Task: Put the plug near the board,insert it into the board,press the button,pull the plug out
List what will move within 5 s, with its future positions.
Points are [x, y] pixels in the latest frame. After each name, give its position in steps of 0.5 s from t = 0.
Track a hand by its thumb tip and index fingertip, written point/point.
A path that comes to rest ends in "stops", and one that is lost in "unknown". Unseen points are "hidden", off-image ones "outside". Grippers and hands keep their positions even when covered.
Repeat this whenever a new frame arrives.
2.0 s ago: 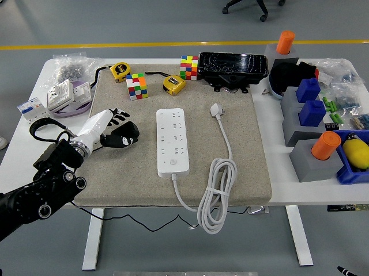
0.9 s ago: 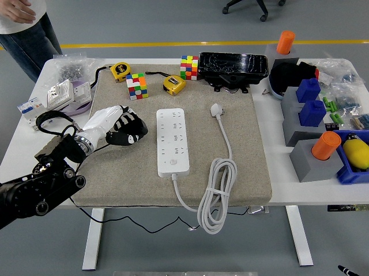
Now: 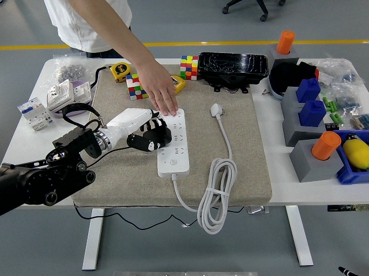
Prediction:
black power adapter plug: [157, 137] [153, 135] stops
left robot hand: [160, 145]/[161, 122] [155, 142]/[158, 120] [150, 143]/[156, 122] [150, 145]/[156, 124] [149, 145]/[155, 124] [149, 145]/[161, 112] [146, 141]/[143, 115] [145, 146]/[139, 127] [152, 148]/[148, 131] [162, 145]/[156, 130] [169, 142]/[164, 127]

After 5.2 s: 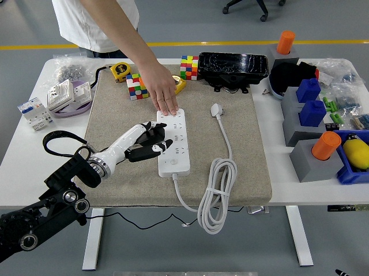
left robot hand: [172, 141]/[167, 125] [181, 139]/[176, 124] [189, 136]/[184, 121] [195, 133]/[191, 118] [191, 133]/[186, 119] [174, 140]/[169, 125] [182, 142]/[177, 128] [186, 139]/[181, 124] [185, 137]/[180, 124] [173, 161]/[177, 140] [167, 181]/[176, 153]
human hand: [172, 93]/[178, 110] [172, 93]/[178, 110] [172, 93]/[178, 110] [172, 93]/[178, 110] [172, 93]/[178, 110] [172, 93]/[178, 110] [172, 93]/[178, 110] [172, 93]/[178, 110] [172, 94]/[178, 111] [173, 99]/[180, 115] [174, 101]/[180, 117]

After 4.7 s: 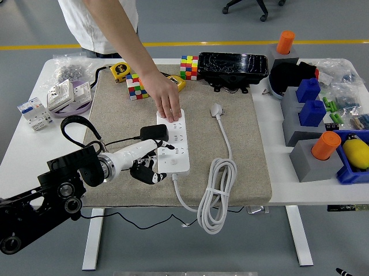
left robot hand: [166, 175]/[174, 148] [168, 185]/[176, 156] [167, 187]/[175, 160] [166, 188]/[175, 161] [172, 177]/[179, 148] [179, 157]/[179, 142] [180, 156]/[178, 144] [176, 172]/[179, 155] [172, 182]/[178, 159] [169, 186]/[176, 161] [173, 178]/[179, 153]

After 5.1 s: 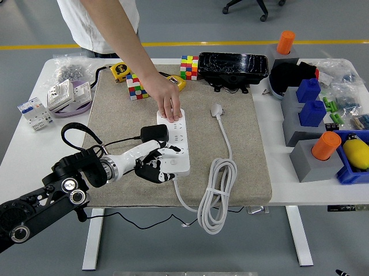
black power adapter plug: [154, 135] [154, 135] [154, 135] [154, 135] [153, 133] [145, 125] [135, 131] [130, 138] stops
left robot hand: [174, 175]/[180, 151] [176, 136]/[173, 120] [172, 135]/[166, 116] [169, 143]/[161, 119] [162, 142]/[155, 122] [155, 135]/[148, 116] [145, 137]/[140, 119] [139, 141]/[137, 117] [133, 111]/[120, 88] [104, 94]/[95, 84] [95, 91]/[86, 83]
human hand: [174, 101]/[181, 117] [174, 101]/[181, 117] [174, 101]/[181, 117] [174, 101]/[181, 117] [174, 101]/[181, 117] [174, 101]/[181, 117] [173, 96]/[180, 109] [105, 16]/[108, 25] [16, 7]/[14, 13] outside outside

